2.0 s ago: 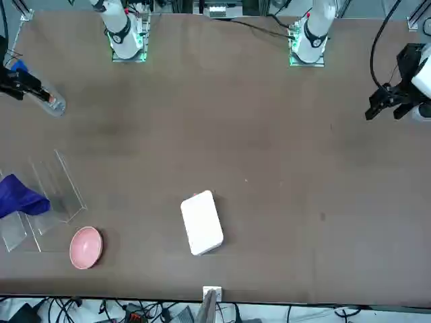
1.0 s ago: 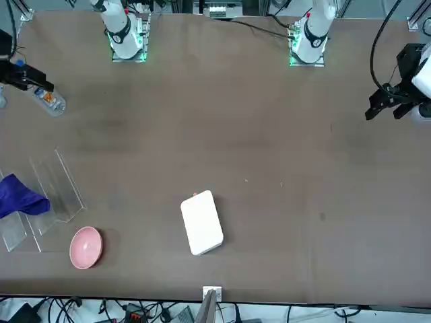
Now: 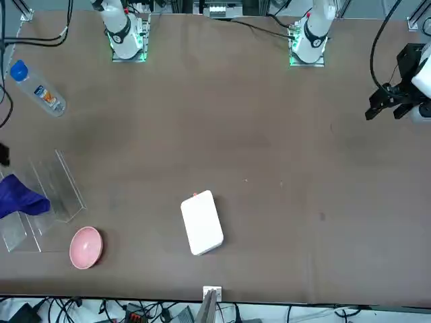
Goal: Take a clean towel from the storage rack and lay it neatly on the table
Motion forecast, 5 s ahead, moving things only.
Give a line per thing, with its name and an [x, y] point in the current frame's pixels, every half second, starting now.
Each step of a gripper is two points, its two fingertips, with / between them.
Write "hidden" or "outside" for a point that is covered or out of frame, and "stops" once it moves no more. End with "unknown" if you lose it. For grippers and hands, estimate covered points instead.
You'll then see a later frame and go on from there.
purple towel: [17, 197] [17, 197] [17, 197] [17, 197] [17, 197] [17, 197] [17, 197] [17, 195] [53, 160] [89, 149] [124, 147]
left gripper: [8, 164]/[0, 163] [6, 183]/[0, 183] [7, 199]/[0, 199] [7, 205]/[0, 205] [3, 206]/[0, 207] outside outside outside [49, 147]/[47, 150] [76, 141]/[74, 144] [113, 134]/[111, 137]

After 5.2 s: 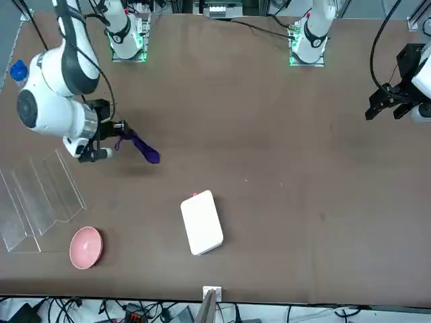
purple towel: [142, 146] [129, 144] [107, 149] [106, 151] stops
left gripper: [131, 131]/[129, 133] [114, 134]/[112, 138] [88, 147]/[86, 149] [88, 163]/[86, 166] [84, 164]/[80, 167] [87, 165]/[79, 166] [92, 165]/[81, 164] [89, 166]/[81, 165] [89, 167]/[82, 167] [89, 168]/[84, 168] [88, 168]/[86, 169]

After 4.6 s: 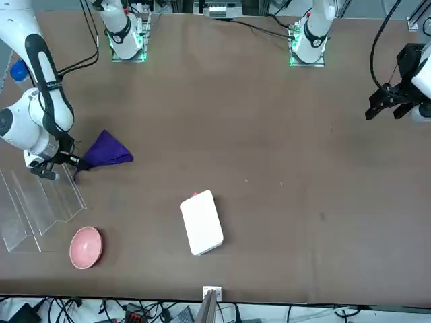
purple towel: [105, 152] [105, 152] [105, 152] [105, 152] [104, 152] [104, 151] [106, 148] [113, 143] [115, 140] stops
left gripper: [89, 168]/[85, 169] [88, 168]/[86, 170] [87, 167]/[85, 169] [87, 167]/[85, 168] [84, 159]/[82, 161] [96, 136]/[94, 139] [109, 122]/[108, 125] [125, 110]/[124, 112] [132, 108]/[126, 110] [132, 122]/[120, 122] [134, 140]/[123, 137]

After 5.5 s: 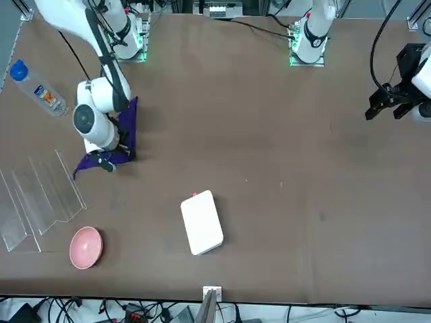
left gripper: [136, 157]/[127, 153] [137, 159]/[129, 156] [136, 158]/[128, 156] [136, 158]/[128, 156] [137, 159]/[129, 157] [138, 160]/[130, 158] [138, 161]/[131, 160] stops

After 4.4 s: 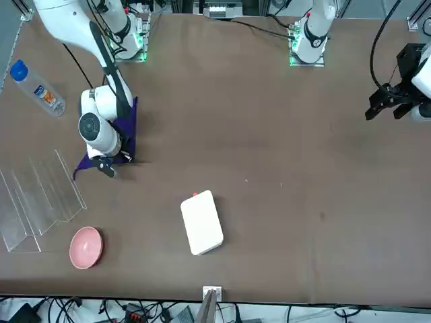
purple towel: [115, 140] [115, 140] [115, 140] [115, 140] [115, 140] [115, 140] [114, 140] [113, 138] [109, 135] [105, 131] [104, 130]
left gripper: [135, 161]/[131, 161] [135, 161]/[131, 162] [135, 161]/[132, 162] [134, 161]/[132, 162] [133, 160]/[130, 161] [131, 157]/[128, 158] [122, 143]/[119, 145] [110, 127]/[107, 129] [98, 115]/[96, 118] [86, 104]/[84, 107] [81, 114]/[73, 114]

